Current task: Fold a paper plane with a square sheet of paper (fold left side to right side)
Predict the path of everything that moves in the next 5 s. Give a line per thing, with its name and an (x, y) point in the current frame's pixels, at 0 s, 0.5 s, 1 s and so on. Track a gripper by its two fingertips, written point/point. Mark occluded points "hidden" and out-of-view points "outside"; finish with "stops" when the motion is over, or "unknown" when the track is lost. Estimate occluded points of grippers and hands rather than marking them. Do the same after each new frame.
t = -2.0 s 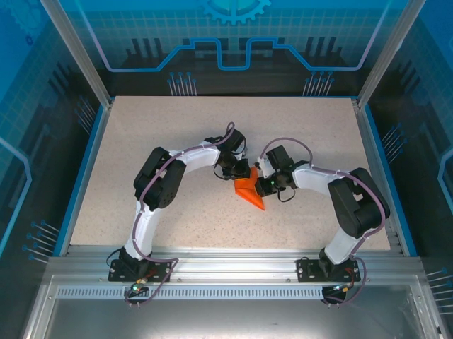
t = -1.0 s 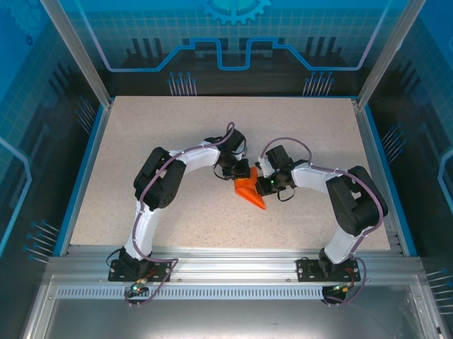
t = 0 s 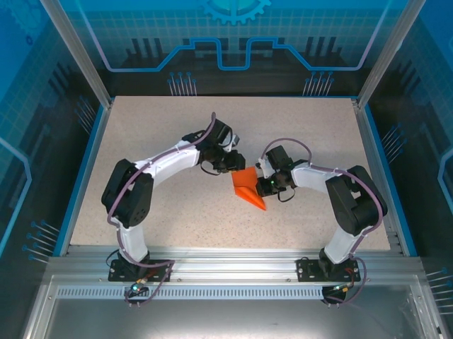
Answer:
robot's left gripper: (239, 170)/(244, 169) (248, 187)/(253, 186) (244, 196)/(248, 194) (244, 196)/(248, 195) (244, 196)/(248, 195) (243, 196)/(247, 195) (244, 196)/(247, 195) (244, 196)/(247, 195) (242, 196)/(247, 194) (251, 203)/(254, 203) (253, 206)/(255, 205)
robot's right gripper: (259, 192)/(259, 192) (259, 192)/(259, 192) (258, 192)/(258, 192) (258, 190)/(263, 189) (254, 204)/(257, 205) (257, 208)/(260, 209) (261, 211)/(263, 211) (259, 203)/(261, 204) (261, 208)/(262, 208) stops

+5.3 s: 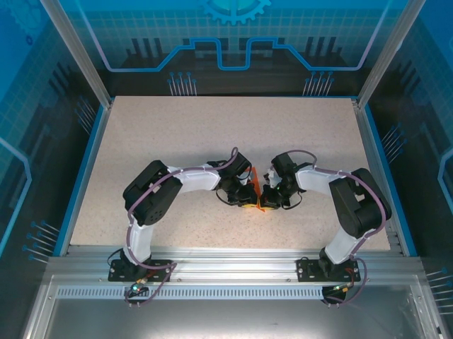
robot's left gripper: (253, 206)/(255, 205) (253, 203)/(256, 203) (255, 205)/(257, 205) (253, 205)/(255, 204) (238, 195)/(240, 195) (225, 187)/(228, 186) (246, 196)/(249, 195) stops
robot's right gripper: (262, 208)/(262, 208) (262, 208)/(262, 208) (262, 208)/(262, 208) (262, 208)/(262, 208) (262, 207)/(262, 207) (262, 207)/(262, 207) (262, 207)/(262, 207) (262, 204)/(263, 204) (253, 201)/(253, 201) (256, 204)/(256, 204) (263, 208)/(263, 208)

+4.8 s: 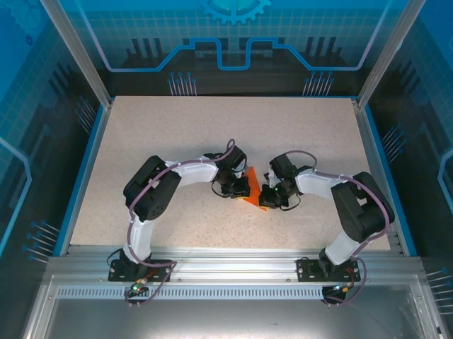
robot's left gripper: (244, 197)/(247, 197) (244, 197)/(247, 197) (227, 174)/(240, 170) (229, 188)/(242, 183) (238, 190)/(248, 185) (244, 187)/(247, 185) (244, 185)/(247, 184) (244, 184)/(247, 182) (246, 180)/(249, 179) (243, 181)/(249, 178) (230, 175)/(242, 170)
robot's right gripper: (261, 206)/(261, 206) (266, 210)/(266, 210) (266, 199)/(276, 199) (261, 194)/(271, 194) (263, 193)/(271, 193) (267, 190)/(277, 188) (256, 203)/(268, 195) (254, 203)/(265, 195) (254, 203)/(265, 196) (257, 201)/(261, 198) (257, 201)/(260, 199)

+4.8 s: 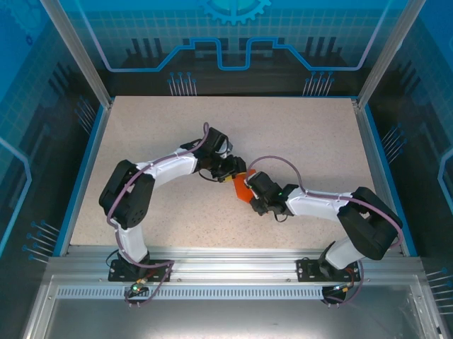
robot's left gripper: (234, 177)/(245, 172) (223, 180)/(234, 174) (238, 189)/(246, 186) (246, 190)/(252, 187) (246, 190)/(253, 188) (246, 191)/(252, 189) (245, 192)/(251, 190) (243, 193)/(248, 191) (245, 196)/(251, 193) stops

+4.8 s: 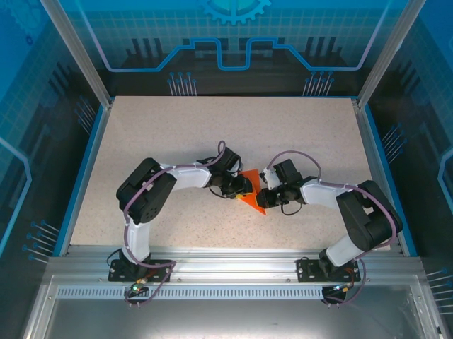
robot's right gripper: (257, 202)/(257, 202) (256, 201)/(259, 201) (256, 196)/(260, 195) (256, 194)/(256, 194) (258, 193)/(259, 193) (258, 195)/(265, 194) (258, 203)/(263, 202) (259, 202)/(261, 202) stops

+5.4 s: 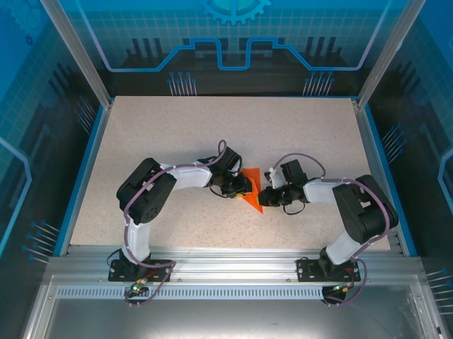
robot's left gripper: (244, 194)/(250, 192) (247, 190)/(251, 188) (252, 185)/(256, 184) (249, 186)/(254, 185) stops
robot's right gripper: (258, 201)/(258, 201) (258, 201)/(258, 201) (258, 201)/(258, 201) (258, 201)/(259, 201) (258, 201)/(259, 201) (257, 200)/(259, 201) (258, 198)/(262, 200) (262, 194)/(266, 195) (251, 198)/(255, 198) (255, 203)/(260, 203) (256, 204)/(261, 205)

